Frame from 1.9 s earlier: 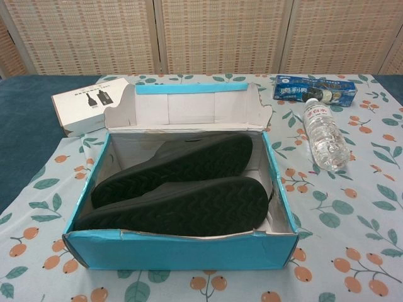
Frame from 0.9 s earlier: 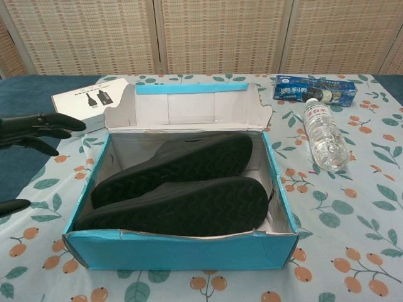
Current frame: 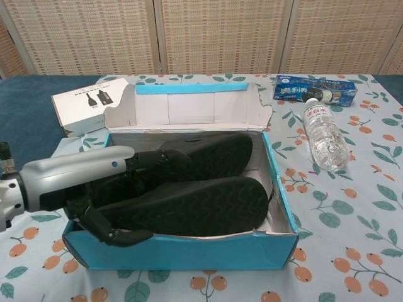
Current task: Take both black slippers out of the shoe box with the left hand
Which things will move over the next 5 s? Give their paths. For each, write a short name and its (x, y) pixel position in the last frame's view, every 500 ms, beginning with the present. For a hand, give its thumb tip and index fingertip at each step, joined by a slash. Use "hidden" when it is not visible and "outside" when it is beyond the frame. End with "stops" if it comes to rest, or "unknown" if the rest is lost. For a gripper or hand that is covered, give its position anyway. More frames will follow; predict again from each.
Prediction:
black slipper: (178, 209) (178, 211) (179, 211) (178, 218) (170, 205) (170, 186) (145, 110) (72, 66) (36, 87) (23, 109) (28, 122)
black slipper: (177, 171) (177, 171) (178, 172) (179, 175) (176, 175) (176, 176) (174, 185) stops
turquoise shoe box: (183, 184) (183, 184) (184, 187) (184, 189) (180, 191) (179, 187) (180, 196) stops
small white printed box: (94, 106) (94, 106) (94, 106) (94, 106) (94, 106) (94, 106) (94, 106) (94, 106) (94, 106) (97, 106) (103, 106)
left robot hand: (152, 234)/(191, 162) (172, 233)/(203, 169) (174, 228)/(204, 179) (176, 243)/(196, 194) (161, 206)/(186, 179) (162, 181)/(188, 155) (130, 103)/(159, 68) (65, 59)/(89, 23) outside outside outside

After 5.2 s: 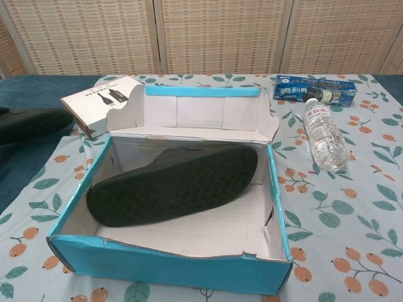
black slipper: (30, 125) (33, 144) stops
black slipper: (174, 185) (174, 185) (174, 185) (174, 185) (174, 185) (172, 188) (164, 197) (148, 176) (119, 131) (88, 74) (30, 62)
left robot hand: outside outside (9, 131)/(62, 69) (92, 184)/(135, 126) (139, 199)/(170, 148) (149, 204)/(173, 161) (145, 204)/(163, 169) (140, 171)/(162, 146) (115, 122)/(137, 98) (78, 64)/(103, 38) outside

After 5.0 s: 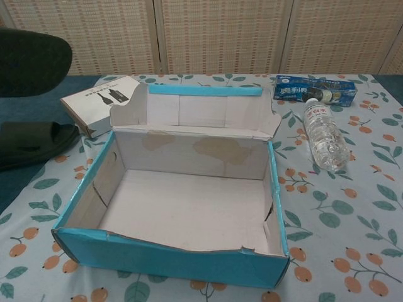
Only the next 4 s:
black slipper: (33, 145) (33, 145) (34, 145) (34, 139) (35, 136) (36, 134) (37, 133) (37, 138) (36, 143)
black slipper: (30, 62) (3, 112) (1, 128) (10, 152) (14, 163) (15, 163) (17, 165) (25, 195) (30, 221)

